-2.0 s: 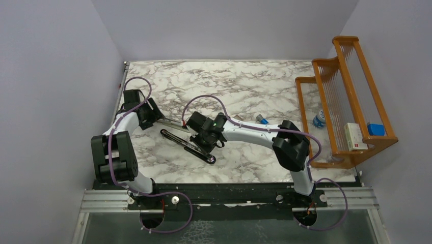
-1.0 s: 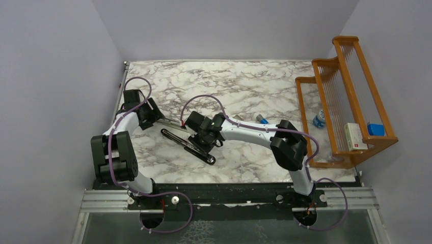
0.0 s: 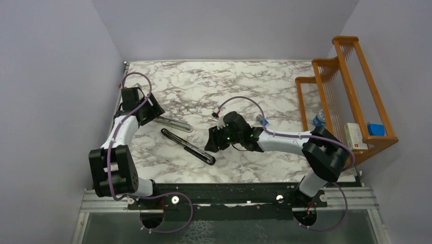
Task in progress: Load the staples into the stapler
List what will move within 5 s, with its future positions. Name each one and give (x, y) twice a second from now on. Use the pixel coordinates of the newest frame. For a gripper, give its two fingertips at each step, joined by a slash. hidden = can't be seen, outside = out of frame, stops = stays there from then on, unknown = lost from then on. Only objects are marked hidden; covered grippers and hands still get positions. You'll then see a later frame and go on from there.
robot's left gripper: (153, 118)/(164, 111) (160, 129)/(171, 123) (158, 133)/(169, 128) (161, 133)/(170, 130) (162, 133)/(169, 130) (163, 133)/(169, 130) (160, 134)/(170, 131) stops
robot's right gripper: (205, 148)/(211, 145) (203, 149)/(208, 145) (204, 153)/(210, 150) (204, 152)/(210, 149) (204, 150)/(209, 149) (202, 151)/(207, 150) (201, 151)/(206, 150) (201, 154)/(205, 152) (201, 155)/(204, 154) (202, 155)/(203, 154) (201, 149)/(202, 149)

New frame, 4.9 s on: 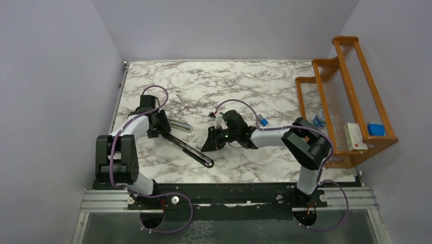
robot's right gripper: (201, 151)/(203, 150) (201, 158)/(202, 157) (205, 164)/(207, 163) (208, 162)/(210, 160) (204, 148)/(205, 146) (204, 144)/(205, 142) (205, 147)/(206, 145) (203, 149)/(204, 147) (203, 151)/(204, 149) stops

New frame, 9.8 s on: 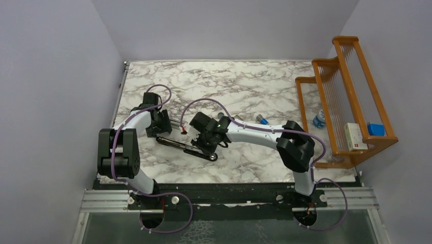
robot's right gripper: (205, 154)/(206, 152) (204, 152)/(205, 151) (203, 152)/(204, 150) (204, 152)/(205, 151) (204, 153)/(205, 151) (204, 153)/(205, 151) (204, 153)/(205, 151) (203, 154)/(205, 149) (200, 148)/(204, 142) (198, 145)/(201, 139) (198, 149)/(201, 144)

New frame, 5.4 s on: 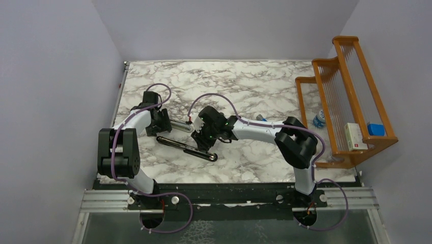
robot's left gripper: (157, 135)/(169, 131) (157, 135)/(169, 131) (157, 135)/(169, 131) (157, 135)/(169, 131) (157, 135)/(169, 131) (157, 135)/(169, 131) (157, 135)/(169, 131) (157, 135)/(169, 131) (156, 133)/(169, 129) (149, 111)/(162, 106) (186, 93)/(200, 93)
robot's right gripper: (199, 150)/(202, 144) (202, 150)/(205, 145) (210, 152)/(213, 147) (214, 142)/(221, 136) (218, 142)/(228, 136) (219, 141)/(230, 136) (221, 140)/(229, 137) (222, 140)/(228, 137) (223, 139)/(228, 136) (220, 133)/(225, 131) (237, 106)/(242, 106)

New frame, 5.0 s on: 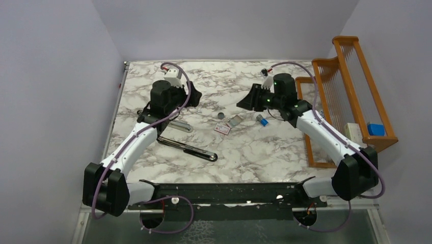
robot's left gripper: (186, 92)/(201, 93) (209, 88)/(219, 105) (227, 92)/(233, 110) (233, 93)/(237, 104) (234, 95)/(237, 103) (234, 93)/(238, 104) (235, 96)/(238, 104) (235, 96)/(238, 104) stops
robot's right gripper: (238, 105)/(242, 105) (233, 101)/(235, 101) (234, 101)/(234, 100) (234, 100)/(234, 100) (234, 100)/(235, 100) (234, 100)/(235, 100) (234, 100)/(235, 100) (235, 100)/(235, 100) (235, 100)/(235, 100) (235, 101)/(235, 100) (242, 96)/(244, 93)

